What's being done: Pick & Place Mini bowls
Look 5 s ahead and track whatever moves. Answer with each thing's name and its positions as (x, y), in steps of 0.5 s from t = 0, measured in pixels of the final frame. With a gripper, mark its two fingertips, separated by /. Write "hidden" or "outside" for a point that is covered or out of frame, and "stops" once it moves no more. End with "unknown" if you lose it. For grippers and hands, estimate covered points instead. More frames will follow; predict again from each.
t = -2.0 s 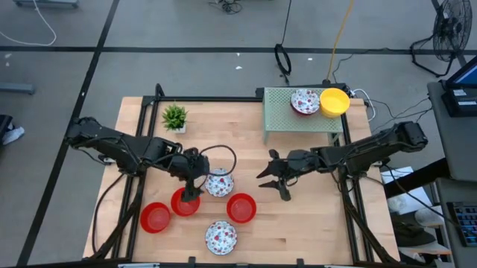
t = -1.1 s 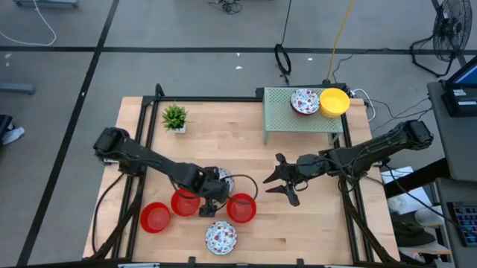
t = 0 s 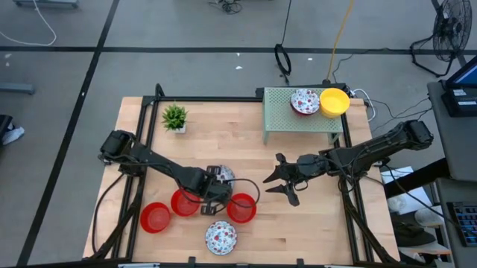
white floral mini bowl: (221, 178) (234, 175) (244, 175) (250, 174) (252, 171) (253, 172) (252, 174) (251, 175) (252, 175) (255, 172) (264, 165)
robot's left gripper: (219, 190)/(218, 193) (228, 188)/(228, 188) (243, 183)/(243, 184) (245, 189)/(245, 189) (252, 180)/(252, 180) (252, 182)/(251, 185) (245, 172)/(244, 182) (225, 167)/(225, 176) (224, 172)/(224, 179) (221, 173)/(221, 180) (218, 175)/(218, 182)
robot's right gripper: (265, 190)/(264, 183) (265, 190)/(264, 183) (266, 191)/(264, 183) (267, 191)/(265, 183) (267, 191)/(266, 184) (268, 190)/(266, 183) (268, 187)/(267, 180) (262, 193)/(259, 186) (256, 190)/(254, 183) (256, 186)/(256, 183) (256, 179)/(256, 179)

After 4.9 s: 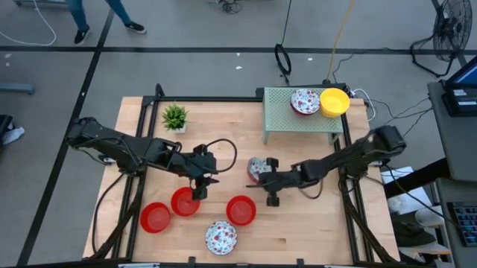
white floral mini bowl: (260, 170) (278, 141) (297, 112) (307, 96) (305, 98) stops
robot's left gripper: (219, 174)/(219, 181) (218, 175)/(218, 182) (219, 172)/(219, 179) (220, 169)/(220, 176) (220, 170)/(220, 177) (220, 170)/(220, 177) (219, 170)/(219, 177) (219, 169)/(220, 176) (219, 176)/(220, 185) (233, 179)/(237, 192) (234, 186)/(237, 196)
robot's right gripper: (256, 183)/(256, 183) (273, 145)/(273, 145) (297, 104)/(298, 104) (296, 105)/(297, 105) (296, 107)/(298, 105) (295, 108)/(299, 102) (287, 117)/(292, 111) (271, 153)/(271, 146) (269, 181)/(268, 173) (276, 194)/(275, 185) (277, 197)/(276, 188)

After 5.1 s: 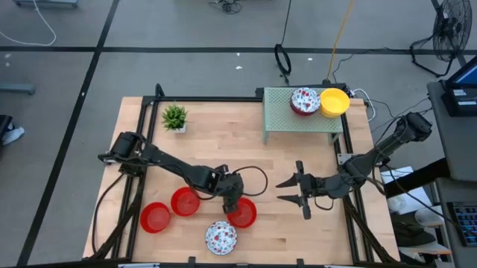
red mini bowl: (241, 213) (242, 213) (242, 213) (245, 202) (250, 183) (254, 131) (268, 115) (272, 115) (272, 119) (265, 143) (258, 167)
robot's left gripper: (235, 186)/(237, 195) (236, 194)/(238, 204) (236, 195)/(237, 205) (239, 203)/(239, 203) (249, 177)/(249, 177) (247, 114)/(247, 114) (261, 105)/(261, 105) (264, 107)/(264, 107) (265, 111)/(266, 111) (249, 148)/(249, 149) (258, 173)/(258, 173)
robot's right gripper: (277, 197)/(277, 188) (277, 197)/(277, 188) (277, 197)/(277, 188) (277, 197)/(277, 188) (277, 197)/(277, 188) (283, 210)/(280, 202) (283, 210)/(281, 201) (284, 209)/(282, 201) (285, 209)/(282, 201) (283, 206)/(281, 197) (283, 205)/(281, 196)

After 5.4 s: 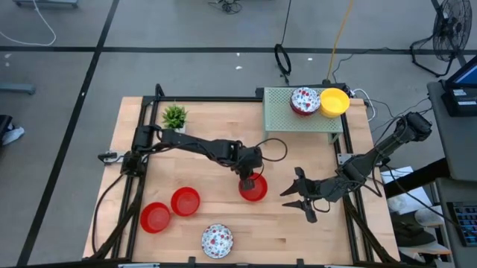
red mini bowl: (253, 187) (253, 189) (253, 189) (251, 187) (250, 183) (255, 179) (257, 164) (274, 125) (277, 116) (277, 111) (277, 109)
robot's left gripper: (252, 174)/(252, 174) (248, 172)/(249, 180) (230, 158)/(231, 168) (221, 152)/(222, 164) (220, 154)/(221, 166) (220, 154)/(220, 166) (215, 155)/(215, 168) (214, 154)/(213, 167) stops
robot's right gripper: (282, 205)/(281, 196) (277, 198)/(276, 189) (267, 203)/(266, 195) (260, 203)/(258, 196) (254, 197)/(254, 192) (254, 194)/(254, 194) (256, 177)/(256, 177) (268, 132)/(268, 132) (267, 124)/(267, 124) (267, 118)/(269, 116) (259, 134)/(262, 127)

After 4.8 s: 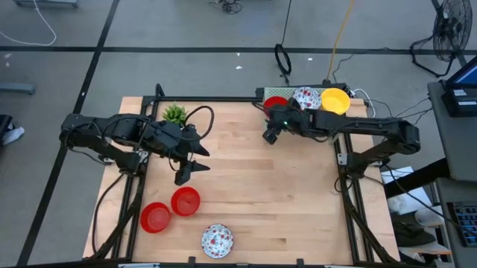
red mini bowl: (185, 202) (185, 202) (185, 202) (185, 202) (185, 202) (195, 196) (207, 188) (228, 177) (241, 179) stops
robot's left gripper: (211, 155)/(210, 168) (211, 155)/(210, 168) (198, 171)/(200, 182) (178, 184)/(182, 193) (178, 188)/(183, 196) (184, 190)/(186, 192) (204, 178)/(204, 178) (227, 170)/(227, 170) (240, 167)/(240, 168) (240, 164)/(241, 166) (235, 164)/(237, 169)
robot's right gripper: (265, 119)/(270, 113) (254, 193)/(251, 185) (254, 214)/(251, 205) (255, 214)/(252, 206) (255, 214)/(252, 206) (255, 214)/(252, 206) (255, 214)/(252, 206) (255, 207)/(253, 199) (263, 193)/(262, 185) stops

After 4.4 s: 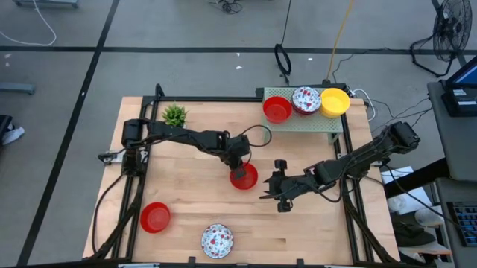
red mini bowl: (244, 176) (244, 177) (244, 179) (246, 176) (252, 158) (258, 140) (267, 119) (277, 103) (278, 101) (278, 103) (277, 106)
robot's left gripper: (240, 164)/(241, 165) (238, 164)/(240, 169) (219, 160)/(220, 168) (210, 155)/(211, 163) (209, 161)/(209, 169) (207, 165)/(207, 174) stops
robot's right gripper: (264, 191)/(264, 183) (264, 191)/(263, 183) (257, 195)/(255, 187) (249, 194)/(247, 187) (249, 192)/(248, 188) (246, 191)/(246, 191) (259, 131)/(259, 131) (268, 110)/(268, 110) (269, 111)/(269, 111) stops

